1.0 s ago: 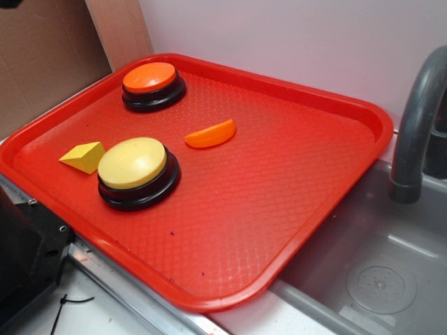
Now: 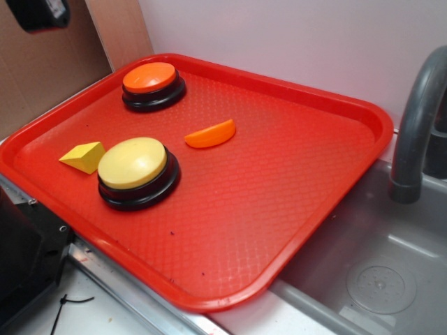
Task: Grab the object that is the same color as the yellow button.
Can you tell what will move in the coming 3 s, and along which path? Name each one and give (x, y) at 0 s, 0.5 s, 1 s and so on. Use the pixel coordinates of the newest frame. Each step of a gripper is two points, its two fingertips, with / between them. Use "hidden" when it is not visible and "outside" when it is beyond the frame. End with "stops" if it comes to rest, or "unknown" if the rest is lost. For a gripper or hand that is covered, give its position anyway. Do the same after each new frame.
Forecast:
yellow wedge block: (84, 157) (84, 157) (84, 157) (84, 157) (84, 157) (90, 145) (76, 111)
robot's right gripper: outside/(53, 27) (15, 91)/(77, 64) (39, 146)/(83, 110) (62, 158)/(103, 127) (75, 167)/(107, 143) (86, 164)/(115, 142) (63, 112)/(101, 98)

